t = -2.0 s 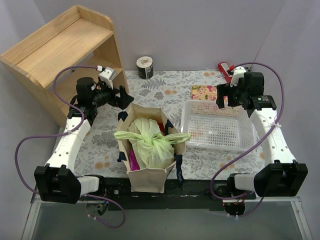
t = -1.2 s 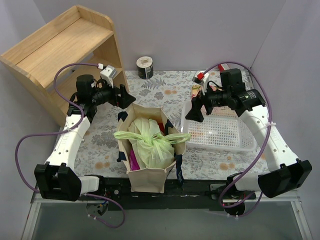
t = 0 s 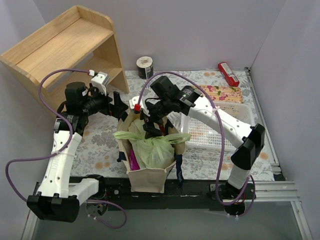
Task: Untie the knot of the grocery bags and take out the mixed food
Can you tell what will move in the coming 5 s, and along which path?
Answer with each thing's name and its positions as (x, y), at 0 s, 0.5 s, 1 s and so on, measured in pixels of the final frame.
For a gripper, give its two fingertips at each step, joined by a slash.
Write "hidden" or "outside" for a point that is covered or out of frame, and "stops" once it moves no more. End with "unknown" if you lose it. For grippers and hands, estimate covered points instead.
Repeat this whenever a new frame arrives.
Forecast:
green plastic bag: (151, 143) (155, 145) (158, 145) (160, 133) (186, 78) (193, 80) (200, 78) (202, 79) (193, 94) (151, 129) (133, 134)
beige canvas tote bag: (149, 148) (149, 148) (149, 147) (149, 147) (149, 148) (149, 148) (145, 146) (153, 113) (160, 96) (161, 93) (161, 93)
robot's left gripper: (113, 99)/(128, 106) (111, 104)/(127, 112) (113, 108)/(129, 115) (123, 116)/(135, 122) (126, 90)/(137, 97) (135, 96)/(141, 107) (153, 103)/(154, 104) (162, 74)/(162, 75) (153, 51)/(165, 63) (103, 8)/(131, 21) (94, 28)/(122, 38)
robot's right gripper: (145, 138)/(140, 120) (143, 149)/(141, 131) (154, 142)/(154, 140) (158, 110)/(158, 110) (188, 55)/(188, 55) (207, 45)/(207, 45) (206, 45)/(206, 45) (210, 47)/(210, 47) (202, 57)/(202, 57) (146, 104)/(146, 104) (121, 122)/(121, 122)

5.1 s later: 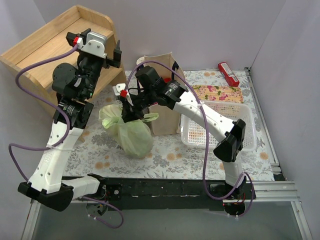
green plastic bag: (131, 133) (152, 146) (153, 149) (153, 150) (155, 150) (156, 150) (156, 149) (157, 147) stops
robot's left gripper: (90, 29)/(119, 39) (98, 65)/(121, 76) (114, 107)/(129, 121) (127, 129)/(137, 142) (125, 133)/(135, 147) (121, 138)/(132, 150) (130, 142)/(131, 143) (125, 149)/(125, 150) (131, 132)/(138, 143) (139, 139)/(139, 139) (133, 141)/(133, 142)
robot's right gripper: (120, 122)/(120, 122) (137, 131)/(135, 127) (166, 147)/(164, 133) (165, 149)/(166, 143) (163, 139)/(166, 130) (158, 145)/(162, 130) (154, 141)/(154, 139) (170, 136)/(170, 136) (159, 137)/(161, 127) (159, 136)/(159, 136) (173, 130)/(173, 130)

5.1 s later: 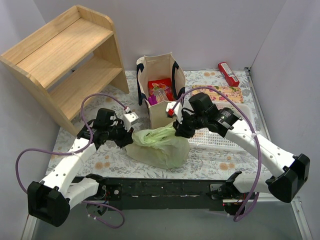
green plastic bag: (159, 147) (158, 148) (160, 144) (162, 140) (161, 143) (161, 144) (158, 142) (156, 143) (157, 146) (158, 145) (158, 148)
robot's left gripper: (132, 140)/(133, 142) (142, 129)/(146, 138) (139, 138)/(139, 138) (131, 129)/(137, 139) (133, 123)/(142, 135) (129, 135)/(141, 144) (131, 142)/(132, 142) (126, 121)/(126, 121) (124, 140)/(125, 141) (134, 132)/(134, 132) (137, 131)/(137, 132)
robot's right gripper: (175, 135)/(176, 130) (164, 137)/(165, 124) (176, 118)/(176, 118) (180, 114)/(189, 99) (168, 135)/(170, 114) (162, 113)/(163, 112) (162, 112)/(162, 112) (178, 112)/(178, 112) (190, 126)/(195, 116) (166, 125)/(166, 123) (156, 144)/(156, 144)

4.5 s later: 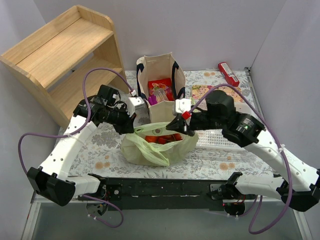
green plastic bag: (158, 145) (158, 148) (157, 151) (157, 149) stops
bunch of red fruit: (161, 141) (159, 145) (158, 147) (159, 145) (161, 144) (161, 144) (161, 144) (161, 144) (160, 139) (161, 114) (183, 105)
robot's left gripper: (134, 131)/(134, 132) (137, 131)/(137, 132) (134, 138)/(134, 139) (136, 134)/(136, 135) (137, 133)/(137, 134) (138, 132)/(138, 132) (138, 132)/(138, 132) (137, 133)/(138, 133) (137, 135)/(137, 135) (135, 136)/(136, 137) (134, 134)/(135, 134)
robot's right gripper: (165, 128)/(165, 127) (157, 146)/(157, 146) (164, 177)/(164, 177) (163, 143)/(163, 143) (170, 146)/(170, 137) (173, 150)/(172, 141) (172, 149)/(172, 141) (182, 148)/(181, 146) (168, 131)/(168, 131) (186, 123)/(186, 123) (206, 85)/(206, 85)

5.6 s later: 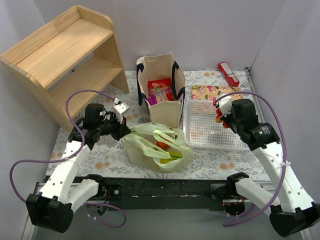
green plastic bag: (158, 148) (158, 149) (159, 149) (159, 149) (160, 149) (160, 150) (160, 152) (156, 153) (151, 153) (150, 152) (154, 151)
bunch of red fruit: (226, 118) (227, 118) (231, 120) (233, 124) (234, 128) stops
robot's left gripper: (131, 131)/(131, 131) (131, 134)/(132, 134) (133, 135)/(133, 135) (133, 135)/(133, 136) (134, 136)/(134, 136) (135, 137)/(135, 138) (134, 137)/(135, 137) (128, 144)/(128, 145) (126, 154)/(126, 155) (126, 147)/(127, 147) (128, 128)/(134, 140)
robot's right gripper: (236, 120)/(236, 120) (236, 116)/(236, 116) (238, 120)/(238, 120) (238, 124)/(238, 123) (233, 132)/(246, 123) (186, 107)/(192, 90) (153, 164)/(152, 162) (186, 185)/(182, 181) (165, 158)/(164, 154) (156, 157)/(154, 153) (158, 156)/(157, 152)

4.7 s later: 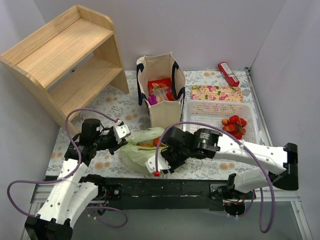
green plastic bag: (150, 151) (156, 151) (158, 151) (158, 151) (159, 151) (158, 156) (152, 162) (149, 164) (150, 163) (151, 160) (153, 161)
brown bread slice: (146, 148) hidden (149, 147) (151, 148) (152, 151) (150, 155) (150, 161) (146, 158) (145, 158) (145, 157) (146, 149)
green celery stalks: hidden (167, 154) (166, 153) (166, 153) (167, 154) (166, 158) (162, 160) (160, 158) (159, 157) stops
robot's left gripper: (128, 142)/(128, 143) (126, 126)/(133, 140) (136, 136)/(137, 151) (147, 142)/(146, 155) (144, 144)/(144, 145) (132, 161)/(131, 162) (128, 173)/(127, 174) (129, 172)/(129, 173) (129, 171)/(129, 172) (129, 169)/(129, 169) (129, 168)/(129, 169)
robot's right gripper: (167, 166)/(164, 162) (154, 148)/(153, 145) (161, 130)/(161, 128) (164, 129)/(164, 127) (164, 135)/(164, 134) (156, 150)/(156, 150) (156, 159)/(156, 158) (149, 157)/(150, 145) (149, 156)/(150, 148) (157, 157)/(157, 157) (151, 142)/(151, 142)

